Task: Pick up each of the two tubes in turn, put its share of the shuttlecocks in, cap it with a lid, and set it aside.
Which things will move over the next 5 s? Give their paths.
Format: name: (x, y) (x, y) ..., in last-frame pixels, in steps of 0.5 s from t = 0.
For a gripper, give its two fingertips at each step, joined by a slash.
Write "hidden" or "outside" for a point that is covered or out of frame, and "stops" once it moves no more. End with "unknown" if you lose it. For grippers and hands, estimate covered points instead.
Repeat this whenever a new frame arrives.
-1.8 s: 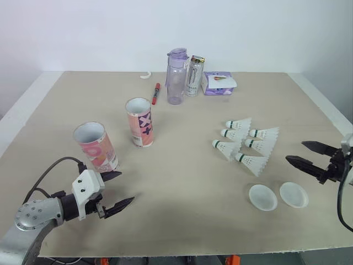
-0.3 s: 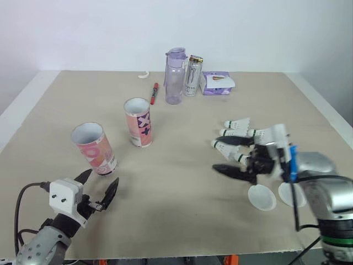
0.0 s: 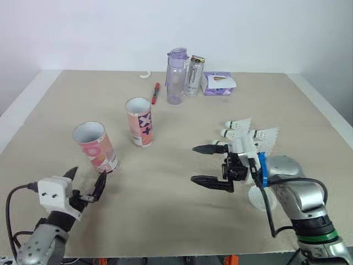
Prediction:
pink tube with circle pattern: (97, 149) (94, 145) (95, 144) (97, 143) (100, 142) (98, 149) (143, 159) (174, 166) (183, 168) (186, 168) (186, 168)
white shuttlecock: (227, 149) (227, 149) (227, 149) (227, 149) (227, 149) (227, 149) (228, 149) (230, 150) (233, 151) stops
white shuttlecock: (261, 146) (261, 146) (261, 146) (261, 146) (261, 146) (261, 146) (262, 147) (264, 149) (267, 150) stops
round white plastic lid: (262, 198) (262, 198) (262, 198) (262, 198) (262, 198) (263, 199) (264, 200) (266, 201) (269, 202) stops
left gripper: (78, 166)/(105, 171) (85, 158)/(109, 163) (91, 153)/(116, 157) (97, 150)/(120, 157) (102, 149)/(121, 157) (103, 153)/(117, 165) (139, 165)/(147, 181) (161, 171)/(165, 188) (167, 169)/(170, 184) stops
right gripper: (192, 149)/(190, 178) (185, 150)/(183, 178) (185, 148)/(182, 177) (184, 148)/(182, 177) (185, 148)/(182, 177) (186, 152)/(184, 183) (198, 160)/(194, 191) (207, 165)/(201, 195) (234, 164)/(222, 188) (271, 163)/(253, 178) (273, 166)/(254, 175)

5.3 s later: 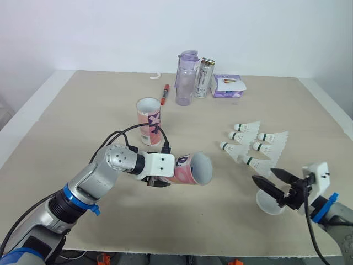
white shuttlecock: (260, 166) (260, 166) (260, 165) (256, 158) (247, 149) (211, 153) (194, 160) hidden hidden hidden hidden
right gripper: (270, 168)/(252, 177) (270, 169)/(246, 170) (270, 168)/(253, 166) (258, 163)/(251, 164) (250, 157)/(245, 159) (218, 154)/(217, 165) (222, 146)/(217, 165) (244, 144)/(227, 155) (241, 151)/(222, 157) (235, 149)/(220, 150) (229, 150)/(223, 152)

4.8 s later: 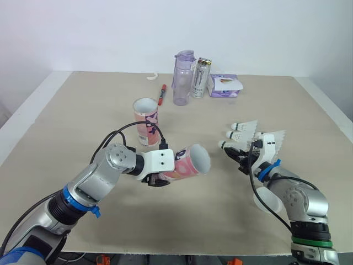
white shuttlecock: (233, 149) (225, 150) (213, 153) (200, 158) (194, 160) (194, 160) (194, 160) (194, 160) (194, 160) hidden hidden
white shuttlecock: (266, 150) (267, 150) (267, 150) (268, 150) (269, 150) (269, 150) (269, 150) (268, 150) (237, 140) (216, 144) (201, 155)
right gripper: (231, 147)/(224, 148) (226, 155)/(220, 158) (239, 149)/(230, 157) (265, 136)/(248, 149) (283, 141)/(262, 152) (280, 152)/(258, 158) (275, 153)/(253, 155) (266, 151)/(259, 152) (237, 146)/(232, 149) (218, 150)/(213, 156) (201, 147)/(204, 167)

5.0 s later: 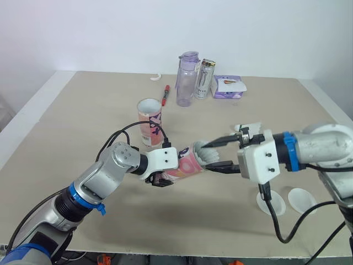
pink tube with circle pattern: (188, 163) (189, 162) (191, 162) (189, 161) (188, 161) (196, 165) (200, 170) stops
white shuttlecock: (201, 155) (199, 158) (200, 158) hidden (197, 157) (200, 158) (203, 165) (204, 165) (204, 164) stops
round white plastic lid: (271, 203) (271, 203) (274, 204) (271, 201) (274, 203) (278, 207) (279, 208) (279, 208) (279, 207) (264, 195) (239, 175)
left gripper: (172, 168)/(174, 183) (172, 168)/(174, 183) (174, 167)/(176, 182) (173, 166)/(175, 181) (174, 167)/(176, 182) (192, 171)/(197, 189) (198, 174)/(203, 193) stops
right gripper: (201, 147)/(204, 167) (218, 119)/(218, 148) (194, 150)/(195, 153) (191, 152)/(192, 156) (208, 142)/(209, 146) (246, 156)/(246, 159) (269, 171)/(269, 186) (272, 178)/(272, 200) (273, 184)/(272, 202) (258, 175)/(259, 187) (233, 156)/(234, 164)

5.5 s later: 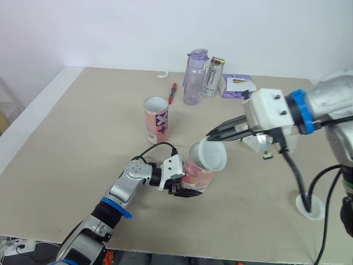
round white plastic lid: (212, 154) (212, 153) (209, 153) (205, 155) (205, 153) (210, 144) (210, 153) (210, 155) (210, 155) (208, 154) (208, 154)
right gripper: (206, 135)/(207, 140) (202, 138)/(203, 142) (198, 140)/(199, 144) (194, 140)/(195, 144) (197, 137)/(198, 141) (202, 127)/(204, 131) (201, 136)/(203, 140) (200, 139)/(202, 143) (199, 142)/(200, 145) (198, 137)/(200, 142) (200, 124)/(204, 136)

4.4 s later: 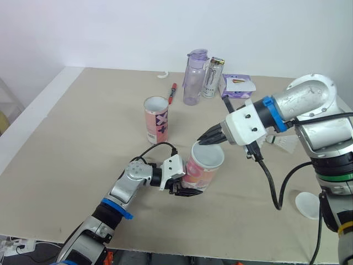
pink tube with circle pattern: (201, 167) (201, 167) (201, 167) (201, 167) (201, 167) (201, 167) (198, 167) (196, 167) (194, 167) (191, 166) (189, 165)
round white plastic lid: (208, 154) (208, 154) (207, 154) (207, 154) (206, 154) (206, 154) (203, 154) (200, 154) (198, 154) (195, 153) (192, 152)
left gripper: (198, 173)/(203, 192) (198, 173)/(203, 192) (198, 173)/(204, 192) (198, 173)/(204, 192) (198, 172)/(203, 192) (198, 172)/(203, 191) (195, 170)/(200, 194) (184, 168)/(189, 195) (173, 169)/(177, 196) (168, 173)/(173, 200) (167, 174)/(172, 203)
right gripper: (197, 140)/(199, 144) (200, 127)/(203, 138) (201, 125)/(204, 138) (198, 150)/(199, 153) (198, 152)/(199, 155) (214, 136)/(215, 139) (231, 147)/(230, 160) (221, 165)/(216, 188) (201, 168)/(193, 193) (192, 167)/(181, 190) (188, 165)/(175, 189)

